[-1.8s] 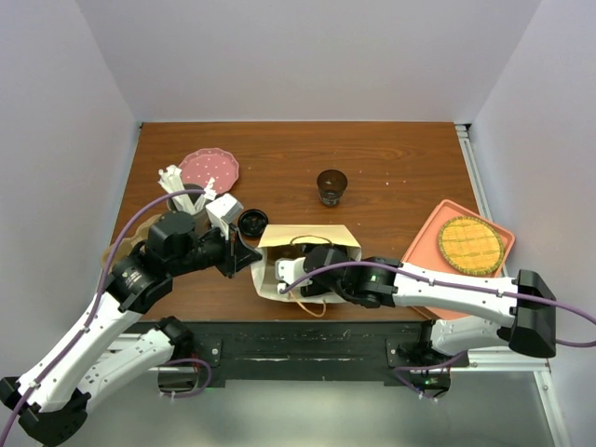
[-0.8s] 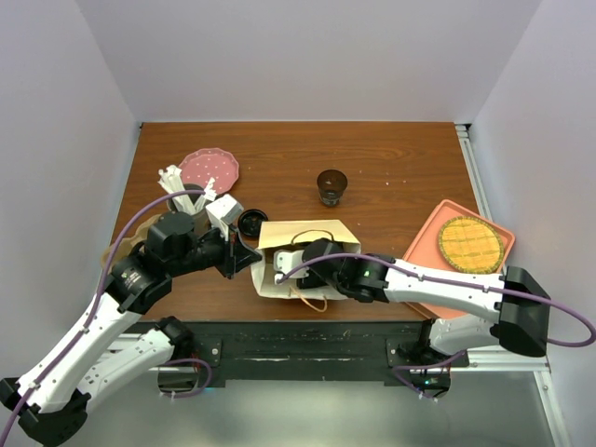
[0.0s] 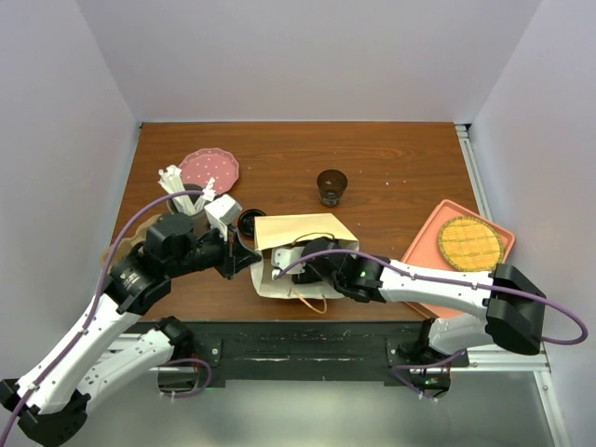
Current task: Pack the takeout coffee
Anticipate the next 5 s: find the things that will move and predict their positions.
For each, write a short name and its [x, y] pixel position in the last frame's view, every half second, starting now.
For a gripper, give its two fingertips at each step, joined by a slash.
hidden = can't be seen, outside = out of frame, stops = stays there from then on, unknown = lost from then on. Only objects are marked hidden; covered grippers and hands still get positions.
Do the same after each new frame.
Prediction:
paper bag with handles: [303, 254] [305, 253] [312, 249] [316, 245] [321, 241] [321, 237] [315, 234] [313, 231] [317, 230] [322, 230] [319, 238]
cardboard cup carrier: hidden hidden [309, 241] [314, 239] stops
robot's left gripper: [261, 256]/[261, 256] [264, 256]/[264, 256] [270, 242]/[270, 242] [276, 232]/[276, 232] [282, 230]/[282, 230] [285, 230]/[285, 230] [287, 236]/[287, 236] [285, 234]/[285, 234] [282, 223]/[282, 223] [282, 214]/[290, 217] [267, 223]/[281, 225]
robot's right gripper: [314, 257]/[317, 233] [316, 258]/[319, 230] [320, 255]/[322, 228] [322, 252]/[325, 223] [323, 250]/[326, 220] [328, 242]/[333, 213] [327, 233]/[332, 206] [325, 228]/[327, 205] [334, 229]/[335, 209] [337, 237]/[336, 218] [335, 237]/[334, 220]

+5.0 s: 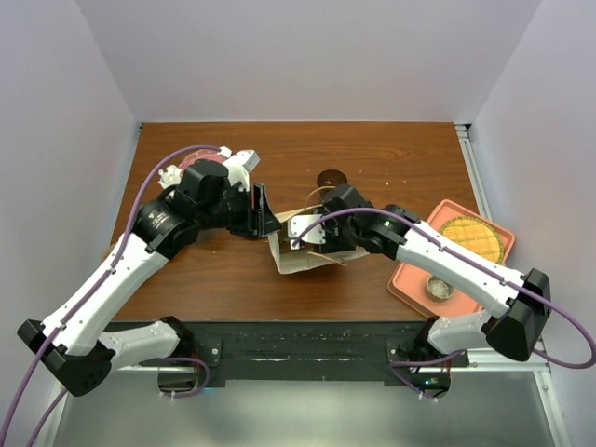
robot's left gripper: [266, 223]/[280, 226] [260, 235]/[276, 236] [275, 236]/[276, 236] [279, 235]/[279, 235] [279, 239]/[279, 239] [277, 241]/[277, 241] [276, 242]/[276, 242] stops
robot's right gripper: [335, 237]/[334, 220] [331, 233]/[330, 217] [329, 234]/[328, 217] [327, 237]/[325, 218] [325, 238]/[322, 217] [322, 227]/[322, 225] [323, 227]/[323, 227] [325, 225]/[325, 225] [323, 234]/[322, 219] stops

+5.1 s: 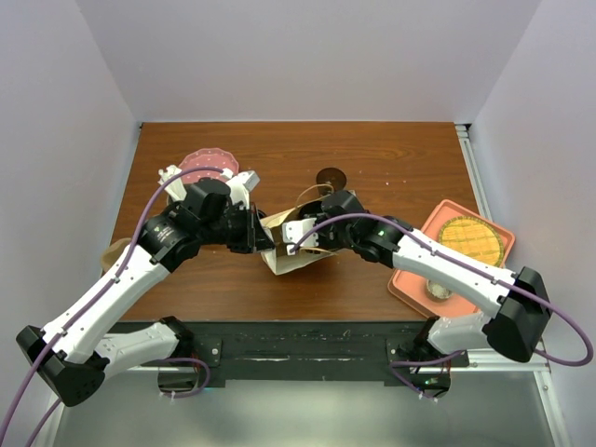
paper bag with handles: [309, 236] [311, 237] [310, 234] [310, 233] [310, 233] [310, 233] [309, 229] [310, 223] [314, 222] [310, 228] [308, 238]
black lidded coffee cup: [314, 217] [316, 220] [313, 219] [311, 219] [311, 219] [311, 218] [312, 215] [314, 202] [320, 187] [339, 155] [372, 137]
cardboard cup carrier: [309, 234] [310, 235] [310, 234] [310, 234] [310, 234] [310, 234] [309, 233] [310, 231] [313, 230] [310, 237] [307, 247]
robot's left gripper: [273, 245]/[273, 245] [275, 246]/[275, 246] [276, 247]/[276, 247] [276, 248]/[276, 248] [277, 248]/[277, 248] [278, 248]/[278, 248] [276, 246]/[276, 246] [279, 235]/[279, 235] [282, 226]/[282, 226] [278, 229]/[278, 229] [267, 240]/[267, 240]
robot's right gripper: [321, 232]/[320, 220] [324, 238]/[322, 222] [322, 233]/[318, 214] [320, 236]/[313, 215] [316, 229]/[312, 222] [315, 228]/[312, 221] [320, 227]/[318, 219] [317, 218]/[316, 210] [328, 202]/[328, 192] [339, 164]/[342, 155] [369, 141]/[374, 133]

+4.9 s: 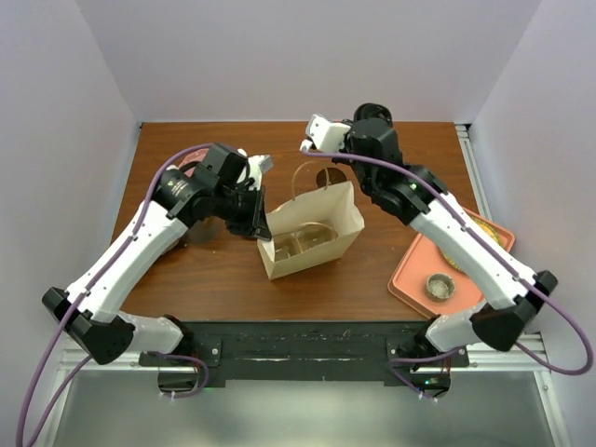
paper bag with handles: [310, 232] [299, 261] [299, 258] [306, 248] stops
black lidded coffee cup: [372, 124] [372, 190] [378, 211] [383, 211] [385, 209] [386, 209] [392, 210] [399, 210] [398, 203] stops
cardboard cup carrier: [308, 244] [304, 260] [303, 262] hidden hidden hidden hidden hidden hidden hidden hidden
robot's left gripper: [270, 237]/[270, 237] [253, 250]/[253, 250] [253, 244]/[253, 244] [258, 229]/[266, 229] [253, 221]/[274, 222] [239, 222]/[271, 224] stops
robot's right gripper: [365, 135]/[369, 127] [371, 185]/[376, 179] [380, 205]/[385, 201] [364, 208]/[376, 201] [370, 197]/[395, 189] [383, 193]/[411, 189] [378, 201]/[405, 197] [377, 203]/[403, 199] [384, 203]/[402, 200] [382, 182]/[401, 178] [385, 187]/[396, 185]

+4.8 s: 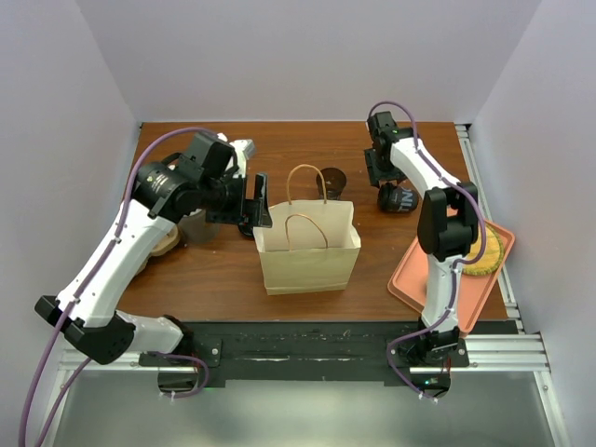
black lidded coffee cup: [398, 199] [402, 203] [402, 206] [393, 205] [385, 205] [381, 206] [383, 208] [386, 211] stops
robot's right gripper: [381, 186]/[398, 182] [389, 193]/[397, 191] [388, 185]/[397, 184] [370, 177]/[377, 179] [385, 188]/[391, 191] [390, 189]/[396, 193] [393, 190]/[402, 195] [394, 201]/[403, 206] [406, 189]/[420, 195] [388, 198]/[414, 200] [386, 204]/[413, 201]

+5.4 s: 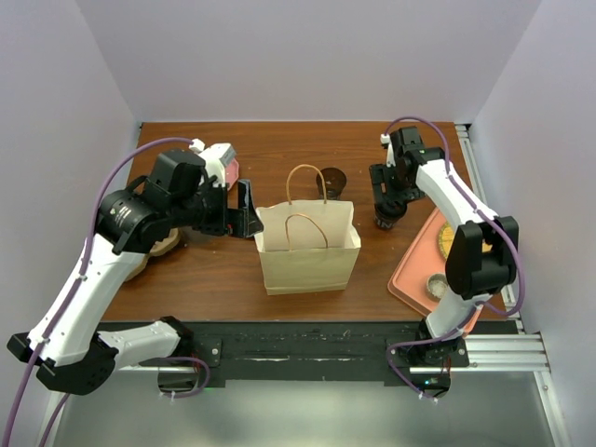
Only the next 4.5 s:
black lidded coffee cup: [389, 211] [389, 211] [391, 211] [393, 212] [395, 213] [398, 213] [399, 213] [400, 214] [401, 214] [401, 185]
robot's right gripper: [379, 205]/[405, 201] [379, 204]/[405, 199] [379, 203]/[403, 199] [381, 208]/[408, 204] [383, 208]/[410, 204] [384, 209]/[413, 204] [389, 208]/[414, 204] [389, 212]/[416, 207] [391, 211]/[415, 208] [389, 190]/[415, 188]

